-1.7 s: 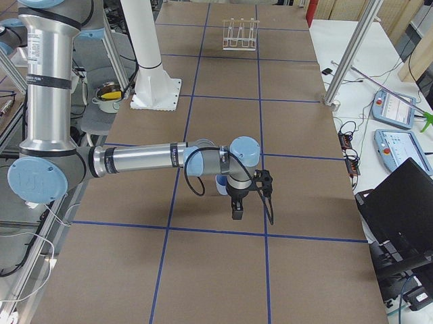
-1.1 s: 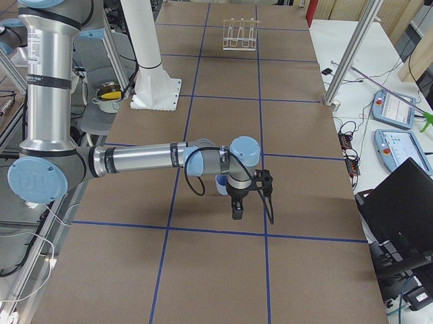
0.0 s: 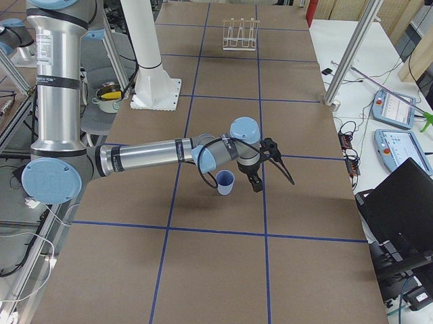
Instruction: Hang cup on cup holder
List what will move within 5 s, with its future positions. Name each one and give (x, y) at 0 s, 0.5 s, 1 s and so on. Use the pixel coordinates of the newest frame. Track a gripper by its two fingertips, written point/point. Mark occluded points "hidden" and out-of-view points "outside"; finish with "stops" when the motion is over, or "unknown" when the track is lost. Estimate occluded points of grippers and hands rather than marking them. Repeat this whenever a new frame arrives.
light blue cup: (225, 183) (224, 183) (224, 183) (228, 177) (238, 162) (246, 150) hidden hidden hidden (221, 44) (208, 27)
robot's left gripper: outside outside outside outside outside outside outside (249, 3)/outside (243, 9)/outside (231, 16)/(234, 3) (222, 19)/(227, 4)
robot's right gripper: (245, 170)/(255, 189) (235, 173)/(245, 190) (228, 177)/(238, 193) (230, 185)/(232, 189) (236, 176)/(236, 176) (252, 147)/(253, 147) (256, 119)/(256, 120) (250, 95)/(251, 96) (242, 70)/(242, 71) (225, 53)/(225, 54) (209, 37)/(210, 38)

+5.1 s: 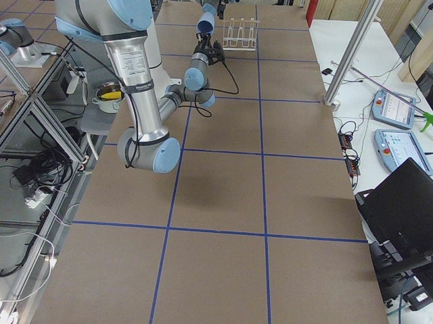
light blue cup: (206, 24) (208, 19) (210, 18) (211, 19) (212, 20) (212, 21) (218, 22) (232, 20) (244, 16) (252, 11) (253, 12)
robot's left gripper: (221, 20)/(225, 5) (216, 22)/(221, 8) (212, 23)/(217, 9) (212, 23)/(216, 9) (211, 20)/(214, 9) (211, 21)/(214, 9) (217, 23)/(219, 12) (230, 23)/(231, 15) (243, 14)/(243, 9) (251, 8)/(250, 6) (251, 6)/(250, 7)
robot's right gripper: (208, 34)/(208, 35) (210, 31)/(210, 31) (213, 30)/(213, 31) (214, 30)/(214, 31) (214, 28)/(216, 32) (213, 29)/(219, 45) (229, 49)/(234, 67) (251, 75)/(253, 94) (260, 112)/(263, 129) (261, 148)/(267, 164) (258, 167)/(267, 184)

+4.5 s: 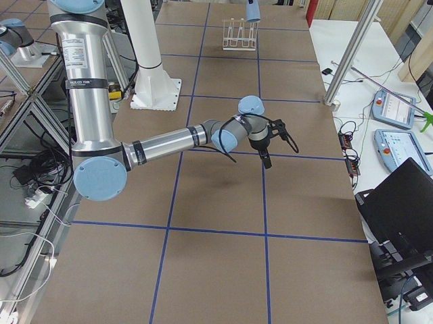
light blue cup: (253, 11) (253, 12) (253, 14) (253, 15) (254, 19) (256, 23) (254, 30) (253, 34) (252, 36) stops
robot's left gripper: (251, 8)/(250, 6) (251, 6)/(250, 7) (251, 3)/(250, 8) (250, 10)/(249, 16) (251, 14)/(250, 20) (254, 17)/(252, 23) (253, 25)/(252, 31) (253, 28)/(252, 34) (254, 29)/(252, 35) (255, 23)/(254, 31) (261, 1)/(258, 9)
robot's right gripper: (261, 150)/(267, 166) (258, 168)/(267, 185) (256, 172)/(266, 189) (255, 173)/(265, 191) (254, 174)/(264, 191) (254, 174)/(264, 191) (255, 174)/(264, 191) (255, 174)/(264, 191) (255, 174)/(264, 191) (255, 176)/(263, 194) (253, 183)/(259, 204)

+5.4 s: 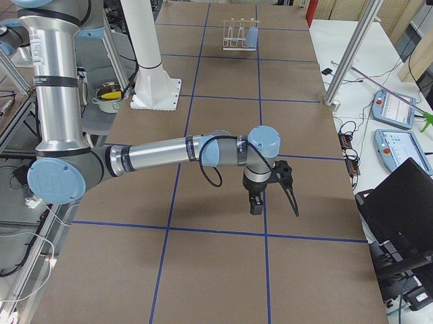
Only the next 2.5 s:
robot's right gripper: (248, 189)/(253, 211) (247, 192)/(253, 215) (248, 196)/(253, 218) (245, 199)/(251, 222) stops

